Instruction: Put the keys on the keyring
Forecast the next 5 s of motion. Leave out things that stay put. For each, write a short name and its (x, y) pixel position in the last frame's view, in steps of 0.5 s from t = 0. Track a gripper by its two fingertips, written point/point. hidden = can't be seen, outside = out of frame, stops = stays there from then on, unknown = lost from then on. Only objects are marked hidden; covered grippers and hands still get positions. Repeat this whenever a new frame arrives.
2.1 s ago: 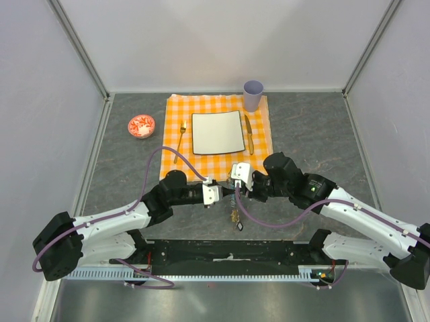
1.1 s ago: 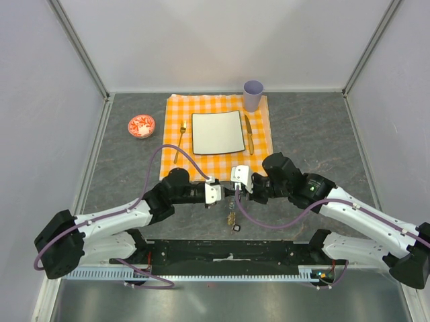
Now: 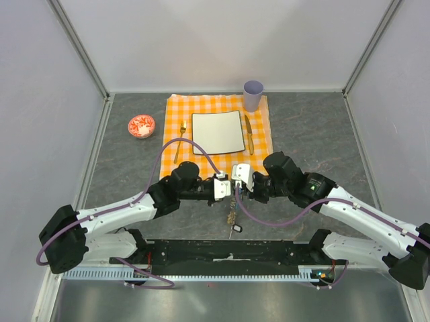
large keyring with blue handle: (233, 202) (234, 198) (233, 194) (232, 192) (230, 193) (230, 193) (231, 194) stops
robot's left gripper: (239, 193)/(239, 193) (238, 187)/(238, 187) (234, 183)/(234, 183) (232, 185)/(232, 185) (233, 186)/(233, 186) (233, 187)/(233, 187) stops

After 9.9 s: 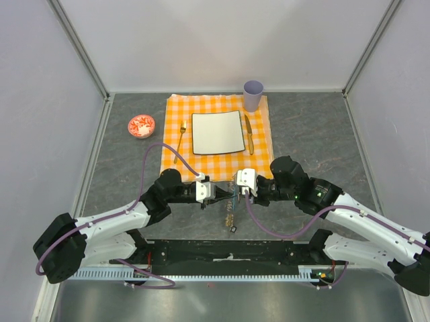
large keyring with blue handle: (232, 201) (232, 201) (232, 201) (232, 201) (231, 204) (230, 205) (230, 204) (230, 191) (229, 195) (230, 191) (230, 187)
key with black tag: (239, 197) (240, 197) (239, 197) (239, 197) (240, 200) (239, 199) (239, 198) (239, 202) (240, 190) (239, 184) (240, 180)
robot's left gripper: (234, 196)/(234, 196) (234, 196)/(234, 196) (234, 196)/(234, 196) (234, 197)/(234, 197) (234, 198)/(234, 198) (234, 197)/(234, 197) (233, 194)/(233, 194) (232, 186)/(232, 186) (232, 191)/(232, 191) (233, 185)/(233, 185) (231, 181)/(231, 181)
robot's right gripper: (240, 195)/(240, 195) (240, 195)/(240, 195) (240, 195)/(240, 195) (239, 196)/(239, 196) (237, 197)/(237, 197) (237, 196)/(237, 196) (237, 196)/(237, 196) (239, 203)/(239, 203) (240, 189)/(240, 189) (238, 180)/(238, 180) (241, 176)/(241, 176)

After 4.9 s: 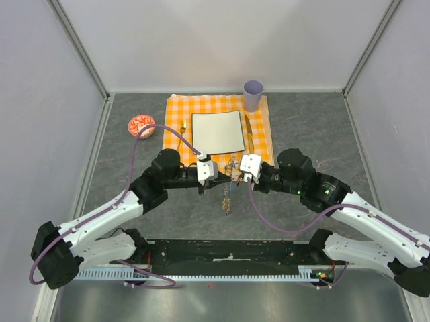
large keyring with blue handle: (229, 184) (235, 203) (212, 215) (202, 221) (203, 221) (202, 221) (202, 221) (202, 221) (206, 217) (220, 209) (231, 203)
key with black tag: (239, 179) (243, 185) (242, 189) (241, 191) (243, 193) stops
robot's left gripper: (231, 179)/(231, 179) (235, 199)/(235, 199) (224, 212)/(224, 212) (223, 210)/(223, 210) (220, 210)/(221, 212) (224, 208)/(225, 210) (223, 213)/(224, 214) (223, 214)/(224, 214) (224, 212)/(224, 212) (231, 199)/(231, 199) (233, 192)/(233, 192)
robot's right gripper: (241, 175)/(241, 175) (243, 182)/(243, 182) (245, 187)/(245, 187) (244, 193)/(244, 193) stops

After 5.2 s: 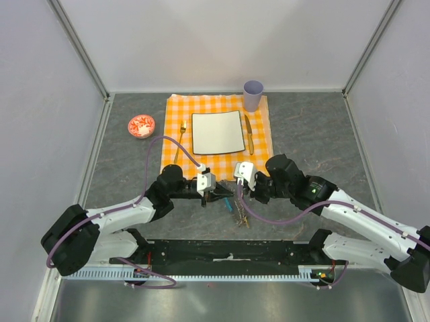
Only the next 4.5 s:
large keyring with blue handle: (234, 202) (233, 203) (233, 203) (234, 203) (235, 203) (235, 205) (232, 207) (228, 207) (222, 206) (225, 203)
key with black tag: (243, 192) (243, 192) (243, 193) (243, 193) (244, 195) (244, 195) (242, 197) (238, 200) (235, 199) (236, 186)
robot's right gripper: (243, 191)/(243, 191) (241, 193)/(241, 193) (241, 193)/(241, 193) (241, 193)/(241, 193) (239, 195)/(239, 195) (239, 196)/(239, 196) (239, 197)/(239, 197) (236, 200)/(236, 200) (231, 198)/(231, 198) (240, 186)/(243, 179)

